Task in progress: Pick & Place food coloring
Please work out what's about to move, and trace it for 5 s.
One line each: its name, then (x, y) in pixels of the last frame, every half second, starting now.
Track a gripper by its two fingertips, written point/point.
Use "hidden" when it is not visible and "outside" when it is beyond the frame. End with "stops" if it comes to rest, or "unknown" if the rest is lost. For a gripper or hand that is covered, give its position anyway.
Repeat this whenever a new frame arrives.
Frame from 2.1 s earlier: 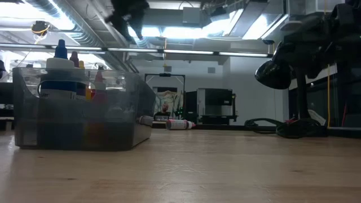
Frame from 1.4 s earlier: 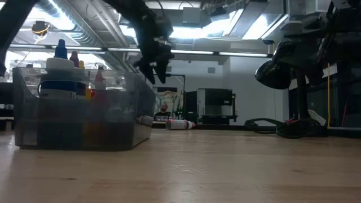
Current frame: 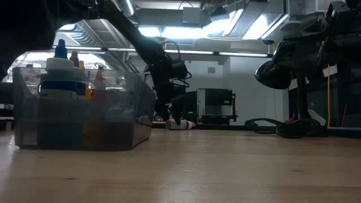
red-capped food coloring bottle: (180, 125) (182, 117) (184, 109) hidden hidden hidden hidden hidden hidden hidden hidden
robot's left gripper: (169, 123)/(178, 123) (171, 125)/(176, 125) (177, 110)/(180, 109) (186, 46)/(189, 43) outside outside outside outside outside outside outside
robot's right gripper: (282, 37)/(279, 62) (282, 37)/(279, 62) (287, 15)/(280, 41) outside outside outside outside outside outside outside outside

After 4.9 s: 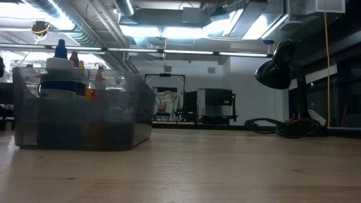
red-capped food coloring bottle: hidden hidden hidden hidden hidden (126, 2) (125, 11) (115, 38) (109, 69) (97, 75) (95, 93)
blue-capped food coloring bottle: (61, 95) (61, 95) (61, 95) (61, 95) (61, 95) (61, 95) (61, 95) (61, 95) (60, 95) (55, 95) (54, 95)
robot's right gripper: outside outside outside outside outside outside outside/(142, 0) (128, 11)/(131, 24) (117, 40)/(121, 51) (108, 44)/(112, 54) (104, 44)/(111, 61)

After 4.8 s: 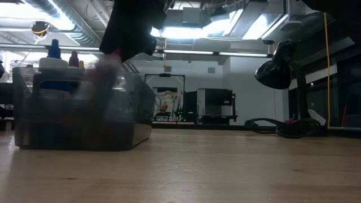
red-capped food coloring bottle: (98, 92) (89, 94) (83, 95) stops
robot's left gripper: outside outside outside outside outside outside outside outside outside (85, 2)/outside (85, 3)/outside
robot's right gripper: (105, 45)/(110, 59) (105, 45)/(111, 60) outside/(108, 11) outside outside outside outside outside outside/(256, 13) (275, 13)/(268, 27) (286, 21)/(278, 35)

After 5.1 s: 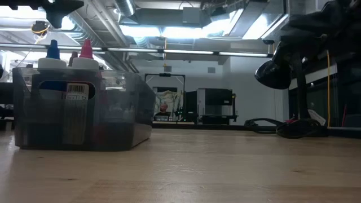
robot's left gripper: (85, 3)/outside outside outside outside (95, 11)/outside (102, 42)/(98, 32) (102, 60)/(99, 51) stops
robot's right gripper: (287, 21)/(280, 35) (301, 23)/(291, 37) (300, 31)/(290, 43) stops

